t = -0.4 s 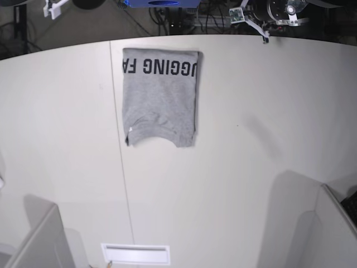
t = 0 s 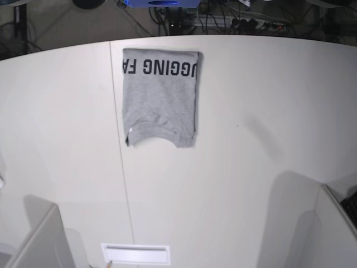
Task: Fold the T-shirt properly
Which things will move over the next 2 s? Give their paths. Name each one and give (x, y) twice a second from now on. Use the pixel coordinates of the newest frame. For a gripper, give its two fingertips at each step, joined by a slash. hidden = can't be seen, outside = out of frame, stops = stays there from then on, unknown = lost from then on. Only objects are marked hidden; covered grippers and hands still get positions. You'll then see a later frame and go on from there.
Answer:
robot's left gripper: outside outside (235, 4)/(235, 4) (229, 13)/(229, 13) (228, 8)/(228, 8)
robot's right gripper: outside outside outside outside (124, 6)/(124, 6)

